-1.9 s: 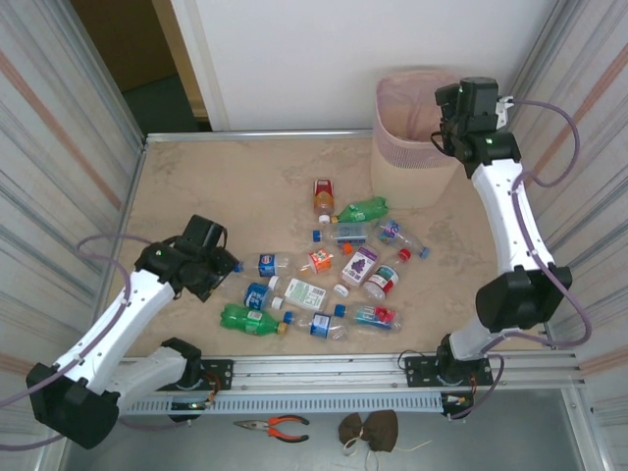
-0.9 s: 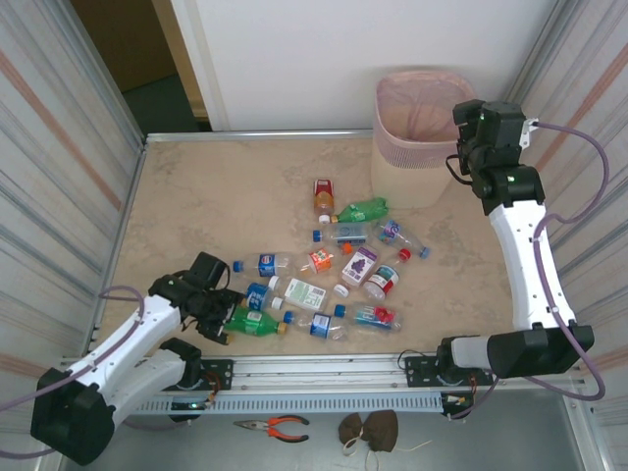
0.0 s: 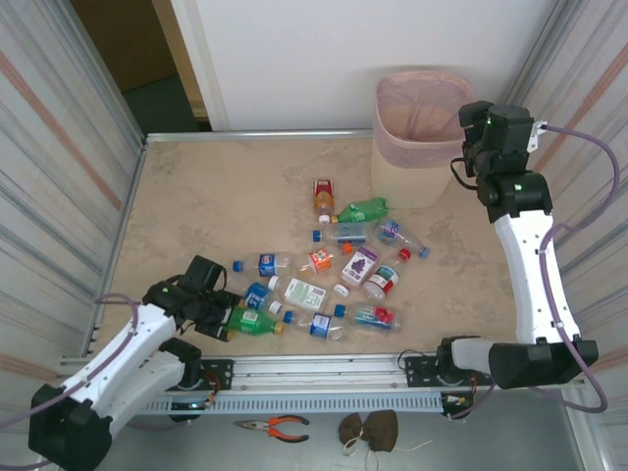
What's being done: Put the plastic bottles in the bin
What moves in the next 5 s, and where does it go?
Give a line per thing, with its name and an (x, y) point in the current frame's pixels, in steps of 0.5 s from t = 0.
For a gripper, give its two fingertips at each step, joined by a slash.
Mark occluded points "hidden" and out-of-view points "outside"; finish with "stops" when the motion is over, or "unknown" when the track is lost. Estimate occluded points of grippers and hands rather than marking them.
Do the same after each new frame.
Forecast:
green bottle with yellow cap: (249, 320) (259, 274) (270, 230) (286, 201) (298, 202) (300, 204) (321, 184) (357, 152) (392, 119) (413, 103) (420, 104)
robot's left gripper: (234, 330)/(242, 309) (231, 285)/(242, 268) (262, 213)/(273, 212) (283, 178)/(287, 192) (304, 182)/(299, 204) (306, 186)/(301, 210) (306, 186)/(301, 209) (291, 175)/(295, 206) (285, 178)/(292, 206) (284, 181)/(293, 207) (281, 183)/(290, 208)
robot's right gripper: (472, 113)/(477, 146) (450, 111)/(462, 137) (376, 151)/(393, 151) (327, 213)/(340, 185) (302, 227)/(311, 193) (295, 226)/(302, 196) (295, 221)/(300, 199) (304, 205)/(312, 186) (375, 116)/(392, 119) (421, 79)/(431, 97) (430, 93)/(433, 113)

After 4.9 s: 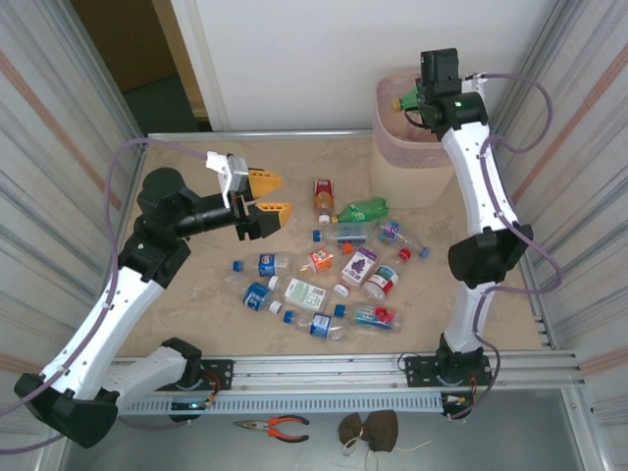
green bottle with yellow cap: (422, 98) (416, 123) (417, 134) hidden hidden hidden hidden hidden hidden hidden hidden
clear bottle with blue label and white cap: (249, 293) (249, 293) (249, 293) (249, 293) (249, 293) (249, 293) (249, 293) (249, 293) (245, 289) (241, 264) (252, 228)
robot's left gripper: (282, 183)/(291, 208) (280, 186)/(290, 208) (276, 184)/(287, 206) (273, 183)/(286, 202) (250, 206)/(270, 204) (220, 259)/(238, 242) (225, 296)/(243, 272) (234, 301)/(248, 279) (233, 298)/(244, 279) (225, 263)/(237, 249) (241, 210)/(251, 211)
robot's right gripper: (431, 86)/(436, 107) (422, 117)/(423, 136) (420, 130)/(420, 154) (423, 126)/(422, 154) (437, 91)/(441, 122) (437, 92)/(454, 120) (447, 125)/(466, 152) (448, 130)/(467, 157) (452, 129)/(470, 155) (414, 127)/(436, 140) (344, 172)/(362, 159)

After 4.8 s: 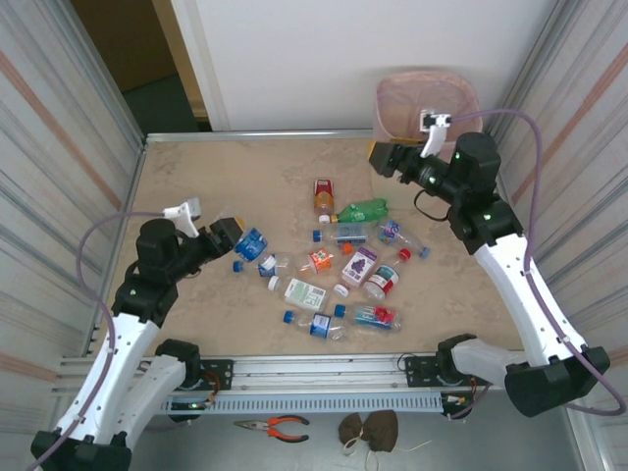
clear bottle with blue label and white cap: (244, 237) (263, 214) (283, 206) (293, 209) (293, 209) (293, 209) (342, 172) (403, 127) (453, 90) (446, 114) (442, 128)
robot's left gripper: (231, 229)/(242, 223) (255, 189)/(261, 199) (283, 189)/(284, 209) (293, 192)/(292, 213) (294, 193)/(293, 215) (291, 186)/(291, 218) (274, 182)/(282, 217) (273, 179)/(283, 213) (274, 182)/(286, 212) stops
robot's right gripper: (370, 144)/(390, 142) (320, 210)/(332, 180) (298, 240)/(305, 203) (287, 235)/(293, 202) (285, 230)/(290, 204) (286, 228)/(291, 205) (300, 209)/(309, 188) (392, 127)/(412, 120) (444, 88)/(464, 90) (439, 114)/(459, 117) (431, 127)/(454, 129)

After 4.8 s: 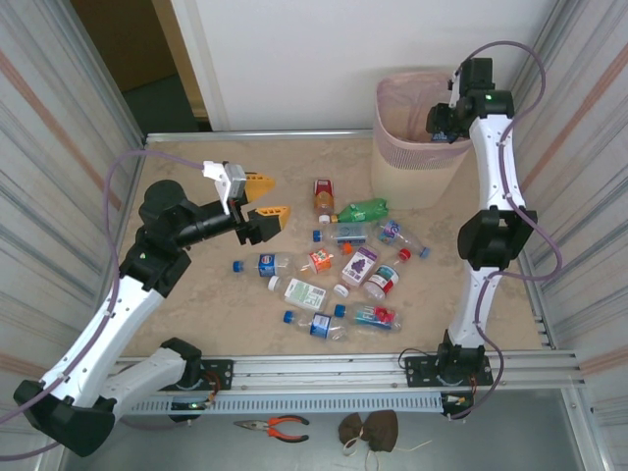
clear bottle with blue label and blue cap: (267, 265) (267, 265) (267, 265) (267, 265) (267, 265) (267, 265) (267, 265) (267, 265) (267, 265) (267, 264) (256, 255)
robot's left gripper: (275, 185)/(289, 210) (275, 185)/(289, 210) (267, 186)/(285, 204) (239, 229)/(258, 217) (229, 267)/(238, 247) (236, 275)/(240, 254) (239, 276)/(242, 260) (236, 275)/(239, 259) (237, 274)/(239, 260) (239, 271)/(240, 261) (229, 261)/(230, 251)
robot's right gripper: (434, 126)/(454, 128) (426, 137)/(451, 139) (424, 128)/(450, 130) (429, 109)/(458, 111) (433, 118)/(464, 118) (442, 128)/(473, 129) (444, 132)/(475, 133) stops

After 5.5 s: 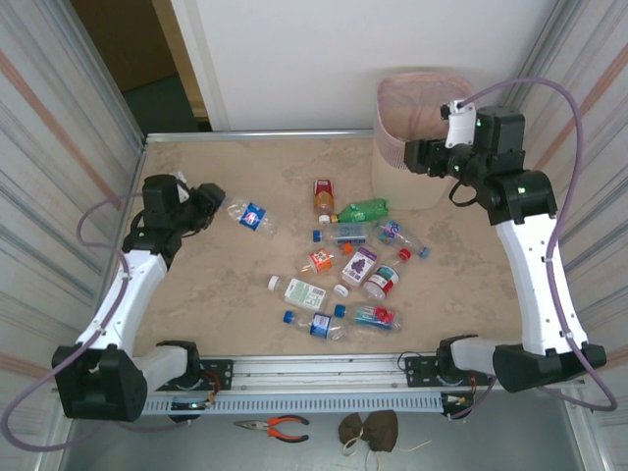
clear bottle with blue label and blue cap: (250, 215) (281, 200) (302, 230) (306, 236) (308, 240) (317, 227) (365, 160) (410, 101) (417, 105) (410, 130) hidden
robot's left gripper: (220, 200)/(224, 193) (259, 161)/(263, 164) (292, 193)/(291, 205) (296, 205)/(293, 218) (298, 206)/(294, 220) (296, 199)/(292, 224) (274, 181)/(283, 219) (275, 181)/(286, 216) (278, 184)/(290, 216) (282, 188)/(295, 216) (279, 186)/(293, 212)
robot's right gripper: (410, 146)/(436, 143) (351, 174)/(369, 157) (316, 226)/(321, 188) (309, 254)/(304, 213) (305, 255)/(300, 225) (305, 252)/(301, 228) (332, 193)/(339, 174) (404, 95)/(419, 93) (408, 94)/(420, 95) (401, 134)/(414, 136) (399, 157)/(416, 160)

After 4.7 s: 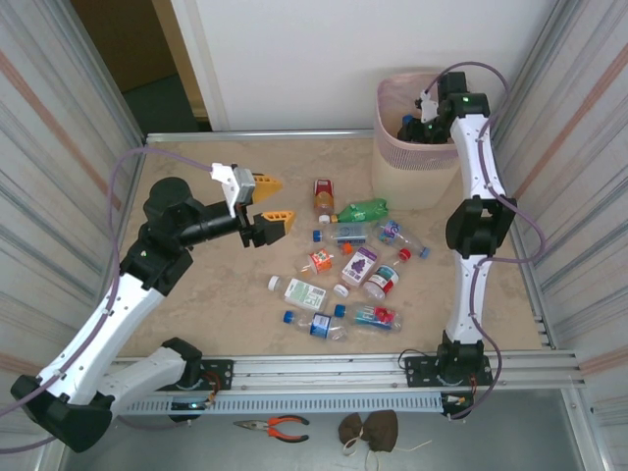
clear bottle with white and green label: (300, 293) (300, 293) (300, 293) (300, 293) (300, 293) (300, 293) (300, 293) (299, 292) (297, 286) (294, 269) (300, 242)
clear bottle with blue label and blue cap: (317, 325) (317, 325) (317, 325) (317, 325) (317, 325) (317, 325) (317, 325) (314, 332) (313, 338) stops
robot's left gripper: (282, 187)/(295, 215) (279, 186)/(293, 212) (277, 185)/(291, 207) (264, 204)/(282, 205) (252, 263)/(266, 249) (259, 294)/(272, 273) (271, 294)/(280, 276) (274, 292)/(280, 280) (269, 284)/(274, 272) (266, 260)/(273, 249) (272, 210)/(280, 208)
robot's right gripper: (400, 145)/(414, 147) (398, 156)/(419, 159) (408, 135)/(431, 138) (415, 111)/(442, 112) (399, 132)/(427, 129) (398, 142)/(426, 140) (399, 142)/(428, 140) (401, 143)/(431, 140) (401, 143)/(431, 140) (395, 148)/(424, 144) (364, 175)/(384, 167)

